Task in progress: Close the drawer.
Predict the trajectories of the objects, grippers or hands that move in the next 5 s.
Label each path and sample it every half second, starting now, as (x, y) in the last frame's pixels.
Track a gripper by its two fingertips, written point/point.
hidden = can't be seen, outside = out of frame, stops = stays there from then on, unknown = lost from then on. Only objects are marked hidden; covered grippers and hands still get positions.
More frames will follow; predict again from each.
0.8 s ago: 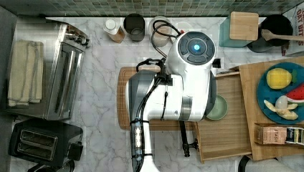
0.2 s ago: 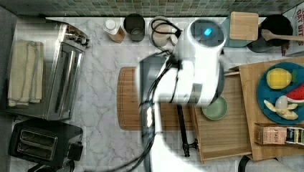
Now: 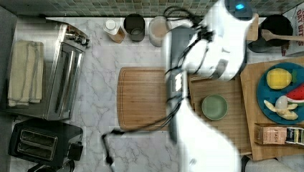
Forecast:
gripper: (198, 59)/(194, 58) (248, 69)/(245, 67) (254, 68)/(250, 67) (248, 62)/(244, 60) (260, 69)/(257, 67) (257, 68)/(253, 66) stops

